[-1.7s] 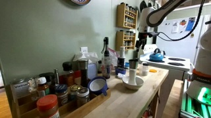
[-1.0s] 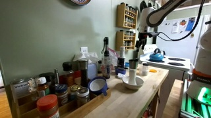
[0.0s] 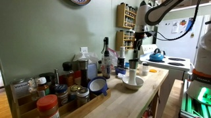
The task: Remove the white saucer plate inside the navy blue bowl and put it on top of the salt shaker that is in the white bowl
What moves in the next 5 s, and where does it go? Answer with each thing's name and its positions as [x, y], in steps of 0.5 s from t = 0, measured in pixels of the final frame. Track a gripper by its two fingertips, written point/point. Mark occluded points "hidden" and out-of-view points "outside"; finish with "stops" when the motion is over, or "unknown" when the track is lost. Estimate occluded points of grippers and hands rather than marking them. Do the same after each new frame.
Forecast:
gripper: [139, 50]/[135, 53] [128, 50]/[127, 54] [126, 51]/[125, 54] [120, 57]/[119, 60] [120, 58]/[118, 61] [119, 58]/[118, 61] [119, 57]/[117, 61] [110, 59]/[106, 64] [106, 66]/[101, 71] [103, 76]/[99, 82] [96, 80]/[91, 86]

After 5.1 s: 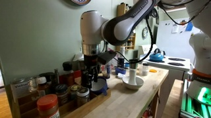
gripper: [95, 81]/[90, 87] [94, 84]/[89, 89] [94, 82]/[89, 87] [98, 82]/[93, 88] [99, 84]/[93, 89] [100, 85]/[95, 91] [99, 86]/[95, 91] [95, 90]/[95, 91] [94, 86]/[94, 86] [96, 89]/[96, 89] [95, 90]/[95, 90]

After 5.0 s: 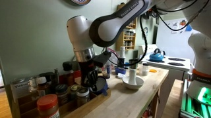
gripper: [95, 90]/[95, 90] [95, 90]/[95, 91] [97, 92]/[97, 92] [97, 91]/[97, 91] [92, 88]/[92, 88] [91, 84]/[91, 84] [94, 87]/[94, 87] [96, 82]/[96, 82] [102, 77]/[102, 77] [104, 80]/[104, 80] [95, 88]/[95, 88]

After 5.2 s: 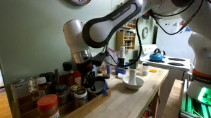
small white saucer: [97, 86] [95, 87] [93, 88] [91, 89] [91, 89] [92, 89] [90, 89] [84, 81] [87, 65] [96, 58] [97, 57]
glass spice jar with white lid: [81, 99] [79, 100] [78, 101] [76, 101] [76, 101] [76, 101] [76, 101] [75, 102] stops
small jar with gold lid: [76, 92] [76, 92] [76, 92] [76, 92] [76, 92] [76, 92] [74, 93] [72, 94] stops
gripper: [94, 90]/[94, 90] [94, 90]/[94, 90] [88, 84]/[86, 89] [89, 84]/[87, 90] [93, 87]/[91, 93] [94, 92]/[93, 97] [92, 93]/[91, 94] [81, 86]/[81, 87] [85, 64]/[84, 65] [92, 58]/[92, 58] [92, 57]/[92, 58]

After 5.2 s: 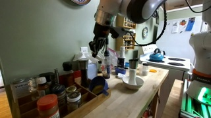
small white saucer: [98, 57] [110, 59] [116, 59] [122, 50] [126, 52] [130, 53] [134, 53] [136, 54] [136, 55] [135, 56] [135, 57]
gripper: [94, 56]/[94, 56] [104, 60]/[104, 61] [114, 60]/[113, 60] [116, 51]/[115, 52] [124, 53]/[124, 53] [124, 54]/[124, 55] [129, 55]/[129, 55] [132, 56]/[131, 57] [132, 57]/[131, 58] [130, 58]/[130, 59] [130, 59]/[130, 59]

